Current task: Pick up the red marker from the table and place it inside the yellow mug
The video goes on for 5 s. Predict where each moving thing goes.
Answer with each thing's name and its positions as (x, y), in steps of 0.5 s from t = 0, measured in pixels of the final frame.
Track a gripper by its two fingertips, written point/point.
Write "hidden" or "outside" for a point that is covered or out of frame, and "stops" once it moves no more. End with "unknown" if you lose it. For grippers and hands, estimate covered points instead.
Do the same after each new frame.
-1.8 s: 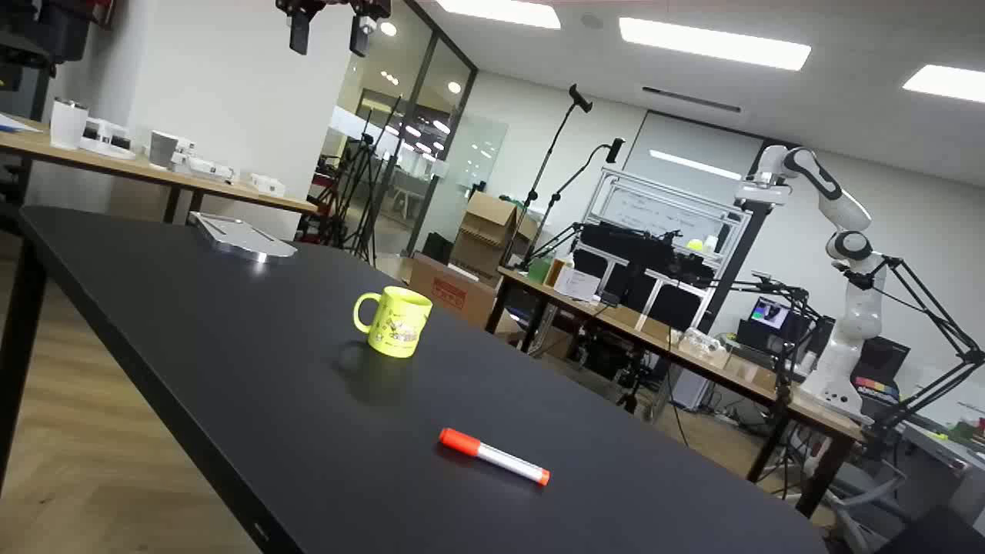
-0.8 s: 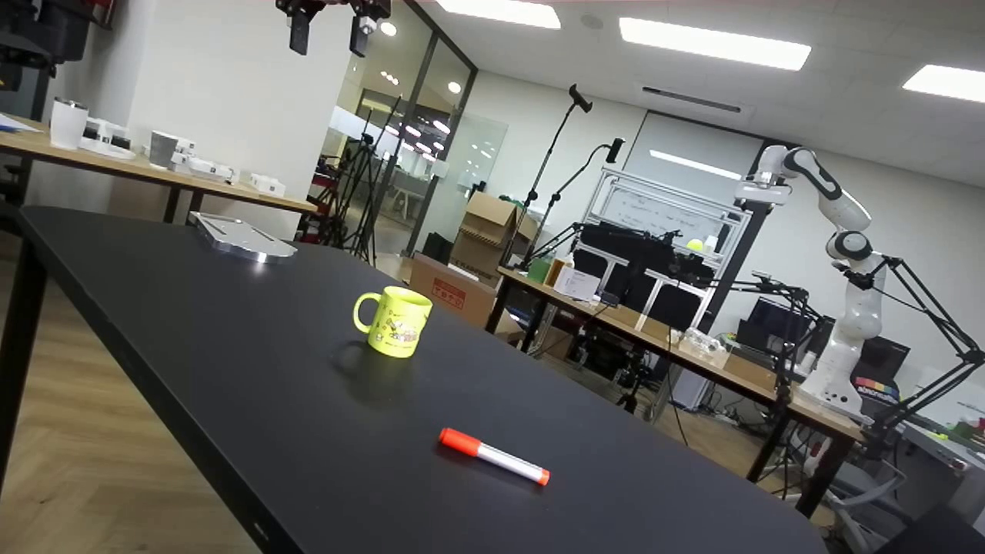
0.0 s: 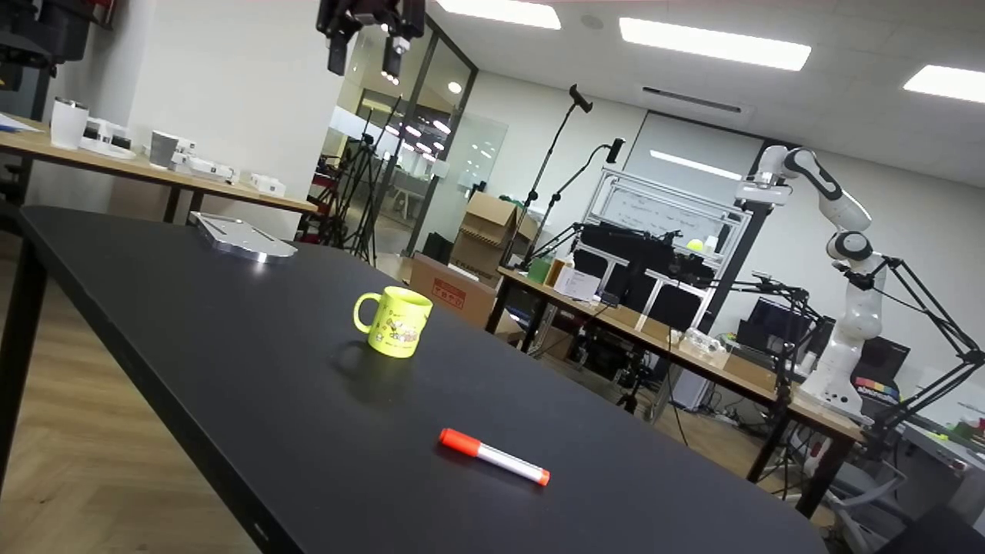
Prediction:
gripper: (391, 73)/(340, 71) (449, 172)/(414, 165) (449, 241)/(433, 230) (462, 276)/(458, 263) (461, 276)/(456, 262) (489, 280)/(485, 265) (517, 321)/(515, 300) (507, 375)/(507, 349) (505, 381)/(505, 355) (494, 398)/(497, 370) (483, 440)/(498, 407)

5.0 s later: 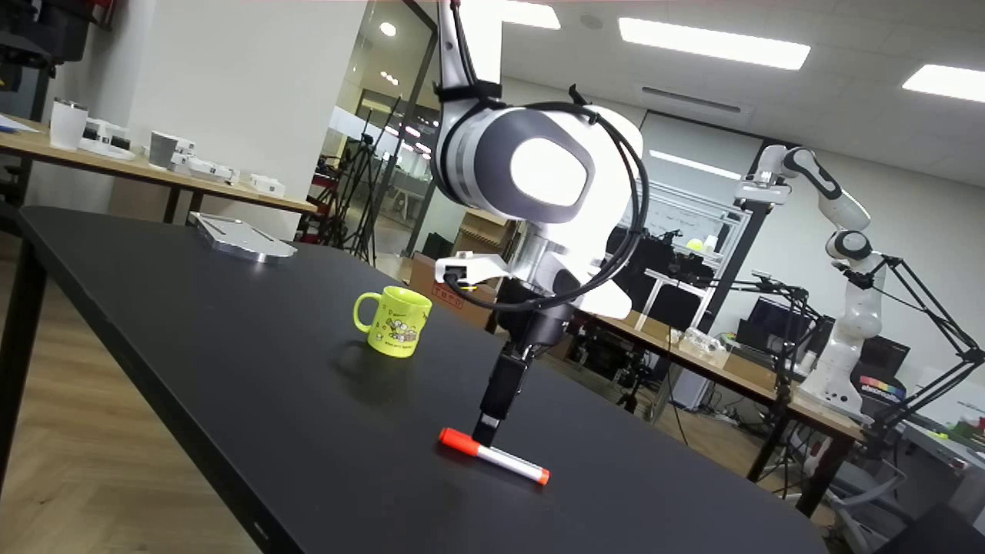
red and white marker: (494, 457) (494, 457) (494, 457) (494, 457) (494, 459) (498, 415) (496, 362) (473, 298) (442, 252) (423, 242) (418, 252)
gripper: (483, 440)/(498, 407) (471, 449)/(488, 414) (459, 459)/(476, 423) (459, 465)/(470, 440) (468, 455)/(472, 446) (472, 433)/(476, 425) (478, 354)/(482, 349) (457, 293)/(462, 289) (424, 231)/(429, 229) (408, 229)/(414, 228) (405, 238)/(410, 236)

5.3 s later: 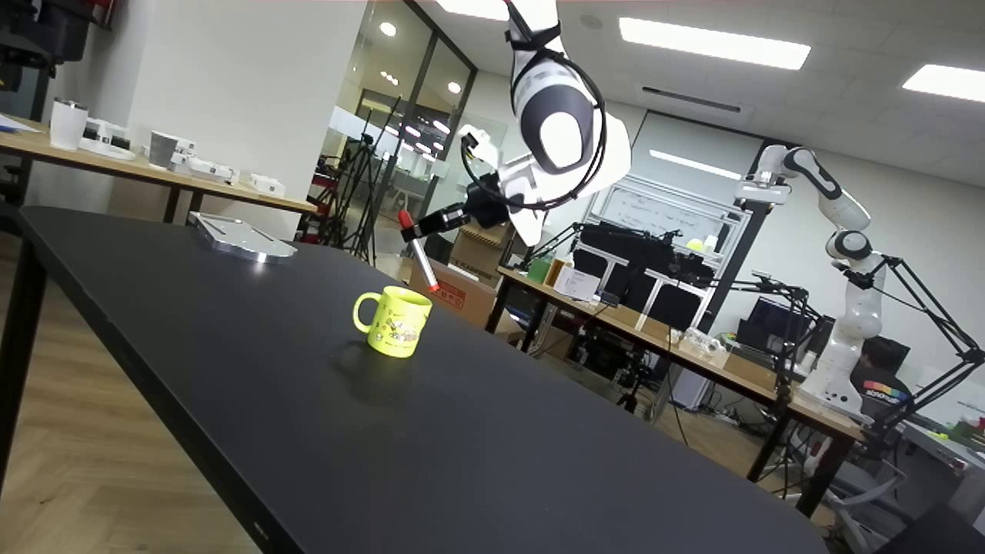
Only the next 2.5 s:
red and white marker: (419, 251) (411, 246) (409, 262) (408, 283) (403, 299) (400, 309)
gripper: (405, 238)/(410, 236) (399, 233)/(405, 232) (396, 246)/(402, 244) (395, 267)/(402, 265) (393, 278)/(402, 275) (397, 266)/(419, 259)

